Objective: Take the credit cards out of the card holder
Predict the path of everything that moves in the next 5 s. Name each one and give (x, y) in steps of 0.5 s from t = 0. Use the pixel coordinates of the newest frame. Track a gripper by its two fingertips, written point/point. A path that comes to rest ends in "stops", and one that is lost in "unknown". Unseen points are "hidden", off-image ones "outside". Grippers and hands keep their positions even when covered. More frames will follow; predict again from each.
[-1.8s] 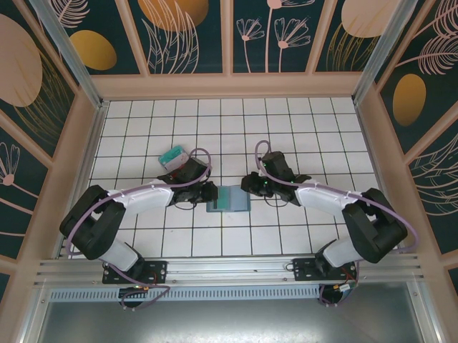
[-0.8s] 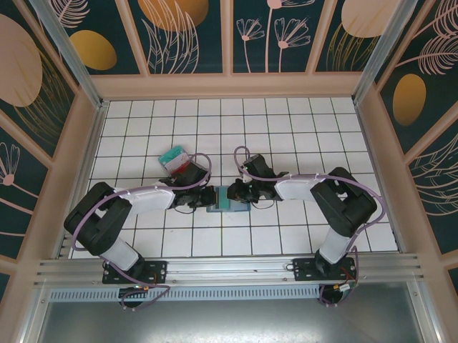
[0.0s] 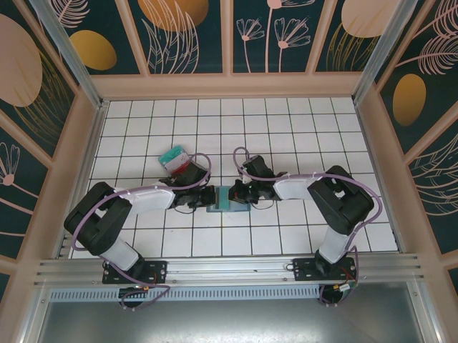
teal card with black stripe: (223, 198) (233, 198) (237, 186) (237, 178) (235, 173) (228, 167) (219, 162) hidden hidden hidden hidden
robot's left gripper: (215, 199)/(216, 199) (215, 199)/(216, 199) (214, 191)/(223, 189) (222, 170)/(226, 168) (226, 169)/(227, 168) (223, 166)/(223, 166) (201, 154)/(202, 154) (183, 145)/(183, 145) (174, 150)/(174, 150) (176, 152)/(177, 152) (176, 154)/(176, 154)
robot's right gripper: (227, 196)/(228, 196) (238, 195)/(238, 195) (245, 186)/(246, 186) (241, 171)/(241, 171) (240, 169)/(240, 169) (237, 172)/(244, 173) (238, 172)/(249, 173) (240, 173)/(251, 172) stops

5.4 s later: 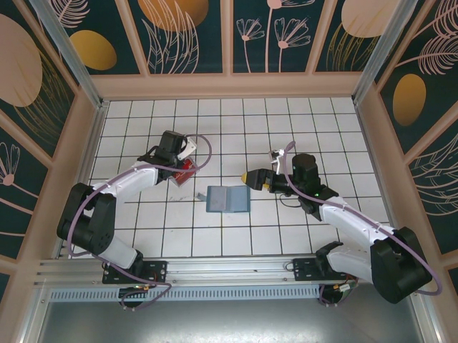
robot's left gripper: (171, 150)/(176, 155) (161, 134)/(179, 147) (164, 127)/(179, 129) (175, 156)/(186, 154) (190, 177)/(200, 173) (208, 192)/(216, 190) (209, 199)/(216, 196) (208, 202)/(217, 199) (214, 201)/(224, 198) (223, 199)/(233, 196) (229, 195)/(237, 193)
robot's right gripper: (243, 176)/(254, 175) (243, 175)/(256, 174) (247, 186)/(253, 187) (245, 197)/(251, 198) stops

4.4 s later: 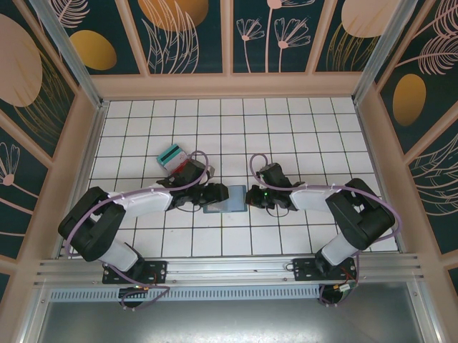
pale pink patterned card: (215, 199) (216, 199) (217, 199) (217, 199) (217, 199) (217, 199) (217, 199) (217, 199) (218, 199) (224, 199) (235, 193)
robot's left gripper: (220, 199)/(230, 195) (229, 196)/(237, 194) (233, 201)/(240, 198) (231, 199)/(241, 197) (221, 186)/(226, 185) (210, 196)/(211, 196) (209, 200)/(210, 200) stops
robot's right gripper: (245, 198)/(246, 198) (245, 198)/(247, 198) (247, 197)/(248, 197) (246, 196)/(249, 196) (243, 187)/(245, 187) (226, 190)/(227, 190) (222, 195)/(225, 195) (221, 196)/(223, 196) (223, 196)/(223, 196) (229, 196)/(229, 196) (241, 191)/(241, 191)

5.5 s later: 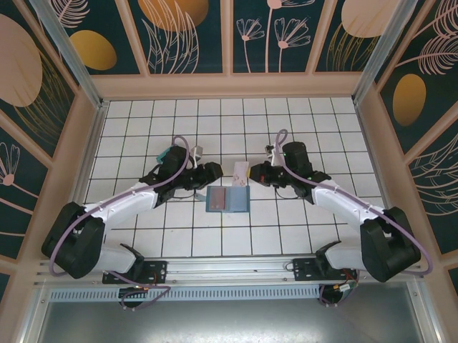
pale pink patterned card: (240, 174) (233, 170) (232, 169) (226, 164) hidden hidden hidden hidden hidden hidden hidden
robot's left gripper: (217, 177)/(225, 172) (224, 167)/(228, 163) (227, 166)/(227, 165) (225, 163)/(225, 162) (200, 158)/(201, 158) (180, 153)/(181, 153) (181, 157)/(182, 158) (179, 157)/(185, 162) (166, 152)/(174, 157) (170, 145)/(185, 150) (187, 166)/(198, 165)
robot's right gripper: (247, 172)/(247, 172) (241, 168)/(241, 168) (240, 167)/(240, 167) (237, 166)/(244, 169) (240, 169)/(251, 169) (241, 169)/(252, 167) (245, 167)/(256, 166) (245, 168)/(256, 168) (245, 168)/(256, 168) (244, 174)/(252, 175) (246, 189)/(248, 189)

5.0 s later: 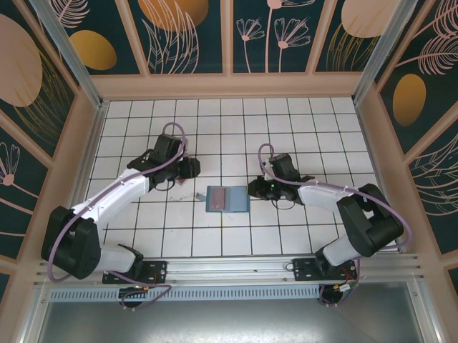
robot's left gripper: (187, 167)/(198, 166) (198, 185)/(208, 182) (208, 188)/(216, 185) (212, 196)/(220, 194) (211, 199)/(220, 197) (217, 199)/(224, 197) (232, 195)/(240, 193) (231, 193)/(238, 192) (233, 199)/(241, 198) (235, 196)/(244, 194) (214, 189)/(216, 189)

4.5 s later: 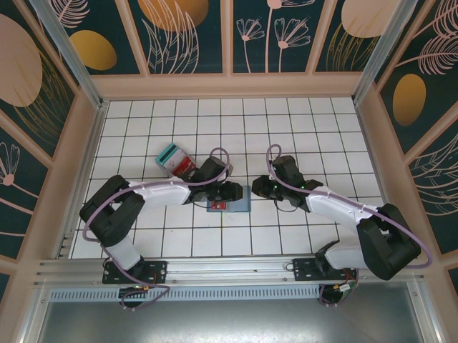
red VIP card: (218, 199) (218, 199) (218, 199) (218, 199) (218, 199) (221, 198) (228, 195) (235, 193) (237, 180) (234, 173) (233, 170)
robot's left gripper: (235, 196)/(244, 195) (215, 189)/(216, 189) (212, 197)/(213, 197) (210, 200)/(211, 200) (211, 201)/(212, 200) (211, 201)/(212, 200) (210, 200)/(211, 200) (210, 200)/(211, 200) (215, 179)/(222, 176) (225, 169)/(229, 166) (227, 167)/(227, 167)
robot's right gripper: (252, 185)/(254, 185) (238, 188)/(240, 188) (225, 192)/(226, 193) (223, 196)/(225, 196) (224, 198)/(227, 199) (224, 199)/(224, 199) (228, 198)/(228, 198) (239, 194)/(239, 194) (245, 180)/(245, 180) (241, 174)/(241, 174) (241, 173)/(241, 173)

